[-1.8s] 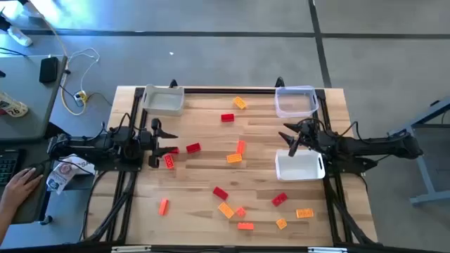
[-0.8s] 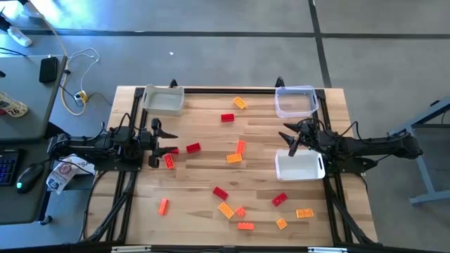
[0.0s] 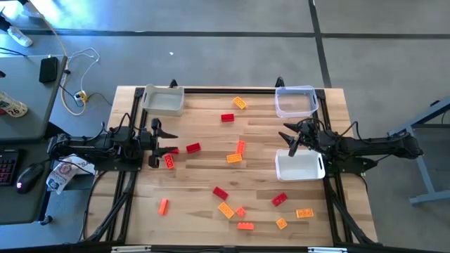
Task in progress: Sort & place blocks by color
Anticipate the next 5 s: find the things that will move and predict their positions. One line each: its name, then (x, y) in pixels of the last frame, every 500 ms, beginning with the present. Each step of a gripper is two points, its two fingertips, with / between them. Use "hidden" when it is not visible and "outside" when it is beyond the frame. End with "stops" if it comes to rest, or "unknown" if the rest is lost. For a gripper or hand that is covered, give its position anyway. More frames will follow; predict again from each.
robot's right gripper: (278, 132)/(283, 125) (278, 132)/(283, 125) (278, 132)/(283, 125) (278, 132)/(283, 125) (278, 132)/(283, 125) (277, 135)/(280, 127) (283, 128)/(284, 118) (264, 125)/(266, 114) (243, 135)/(245, 123) (234, 151)/(234, 140) (229, 160)/(228, 150)

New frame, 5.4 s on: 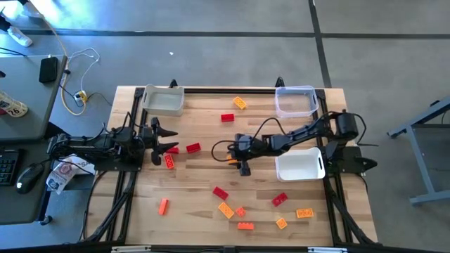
yellow block: (234, 158) (234, 158) (234, 158) (233, 157) hidden hidden hidden (290, 85) (293, 88) (288, 94) (289, 98)
robot's right gripper: (229, 164)/(227, 154) (230, 165)/(229, 155) (231, 163)/(231, 156) (227, 157)/(227, 152) (223, 137)/(225, 132) (237, 104)/(240, 100) (262, 86)/(267, 84) (288, 85)/(292, 82) (289, 91)/(293, 89) (284, 99)/(288, 97) (283, 101)/(290, 97)

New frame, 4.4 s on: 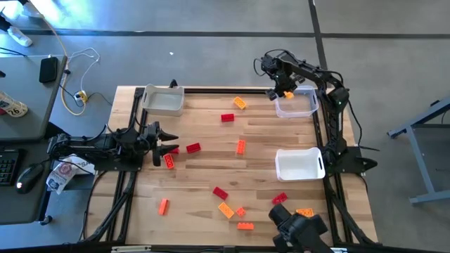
yellow block: (288, 93) (289, 97) (289, 101) (290, 103) (290, 103) (290, 103) (290, 103) hidden hidden hidden hidden
red block: (193, 148) (193, 148) (193, 148) (193, 148) (193, 148) (193, 148) (194, 147) (194, 146) (195, 144) (194, 137) (183, 112)
robot's left gripper: (179, 139)/(179, 146) (179, 139)/(179, 146) (178, 136)/(178, 144) (183, 133)/(185, 142) (188, 137)/(190, 145) (191, 143)/(193, 150) (192, 145)/(194, 152) (192, 144)/(194, 151) (194, 146)/(195, 148) (195, 136)/(196, 139) (182, 109)/(184, 111)
robot's right gripper: (285, 98)/(289, 95) (282, 101)/(289, 97) (284, 93)/(292, 89) (276, 92)/(284, 88) (269, 99)/(277, 93) (267, 99)/(275, 94) (267, 99)/(275, 93) (267, 99)/(275, 93) (262, 109)/(268, 103) (250, 126)/(255, 117) (245, 141)/(247, 132)

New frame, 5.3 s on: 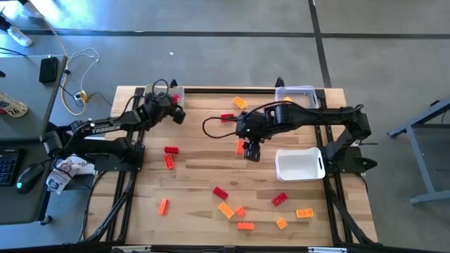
robot's left gripper: (173, 100)/(175, 102) (169, 100)/(172, 101) (168, 100)/(174, 103) (175, 101)/(180, 104) (184, 112)/(188, 116) (187, 123)/(190, 127) stops
robot's right gripper: (243, 147)/(245, 138) (241, 170)/(241, 160) (240, 193)/(237, 183) (242, 206)/(239, 196) (242, 210)/(238, 200) (241, 217)/(237, 207) (243, 218)/(238, 209) (242, 216)/(240, 210) (242, 206)/(240, 201) (250, 172)/(249, 167) (259, 154)/(261, 150)

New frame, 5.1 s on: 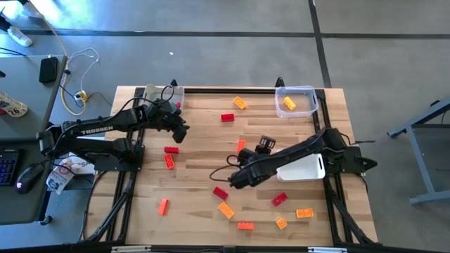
robot's left gripper: (186, 123)/(189, 127) (186, 123)/(189, 127) (186, 123)/(189, 127) (186, 123)/(189, 127) (186, 122)/(189, 127) (186, 122)/(189, 127) (187, 126)/(190, 130) (181, 131)/(183, 137) (175, 141)/(175, 147) (175, 141)/(175, 148) (174, 144)/(174, 151)
robot's right gripper: (259, 153)/(261, 149) (263, 144)/(265, 140) (289, 148)/(292, 144) (289, 163)/(293, 160) (289, 167)/(294, 164) (286, 167)/(292, 162) (285, 159)/(292, 154) (280, 151)/(288, 146) stops

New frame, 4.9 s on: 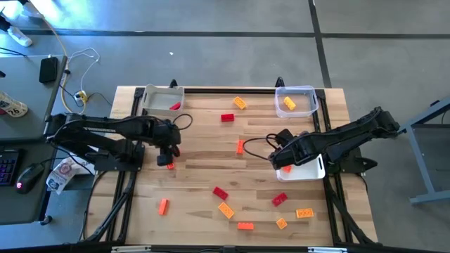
red block: (172, 150) (172, 150) (172, 150) (172, 150) hidden hidden hidden hidden (172, 90) hidden hidden
robot's left gripper: (174, 143)/(174, 150) (173, 148)/(173, 154) (171, 146)/(171, 153) (170, 149)/(170, 152) (177, 145)/(177, 148) (178, 128)/(179, 131) (175, 100)/(177, 102) (170, 94)/(173, 96) (170, 96)/(172, 97) (171, 101)/(173, 103) (170, 103)/(174, 106)
robot's right gripper: (280, 150)/(287, 145) (279, 149)/(287, 144) (278, 149)/(286, 144) (278, 149)/(285, 144) (277, 150)/(284, 145) (272, 151)/(279, 146) (272, 150)/(279, 145) (269, 145)/(276, 140) (259, 138)/(266, 132) (255, 130)/(262, 125) (244, 119)/(250, 114)

